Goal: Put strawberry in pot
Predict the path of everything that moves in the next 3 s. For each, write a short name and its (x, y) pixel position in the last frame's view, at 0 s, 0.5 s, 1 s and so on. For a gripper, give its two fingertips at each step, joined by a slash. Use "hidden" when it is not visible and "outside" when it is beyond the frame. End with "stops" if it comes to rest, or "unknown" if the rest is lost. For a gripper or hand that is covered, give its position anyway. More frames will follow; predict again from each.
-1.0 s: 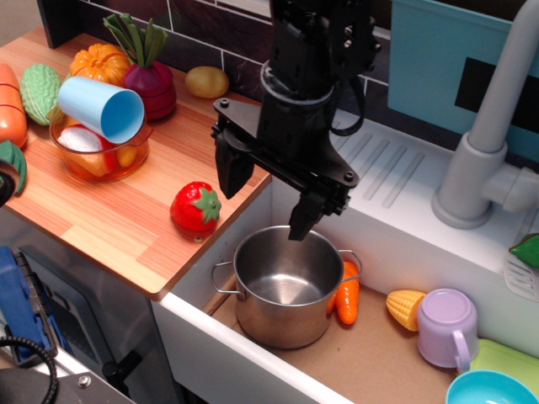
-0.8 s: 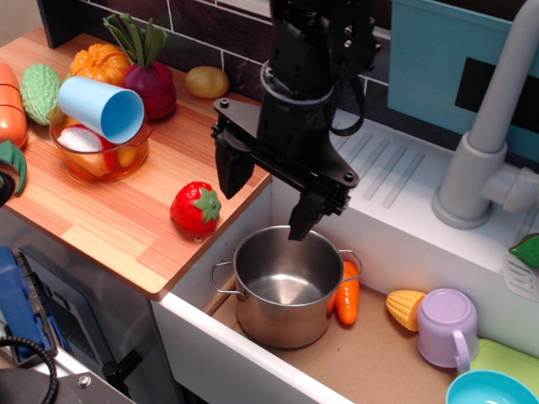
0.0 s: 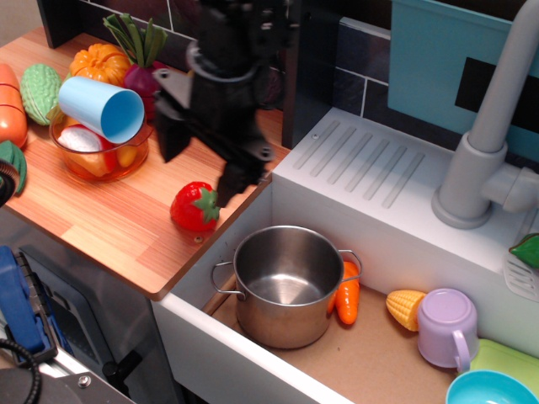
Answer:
red toy strawberry: (195, 207) (194, 206) (193, 205) (204, 206) (232, 220) (253, 242) (280, 300)
black robot gripper: (166, 161)/(221, 206) (151, 177)/(203, 217) (158, 190)/(207, 228) (178, 201)/(219, 233) (208, 211)/(242, 247) (242, 233)/(256, 270) (265, 251)/(269, 286)

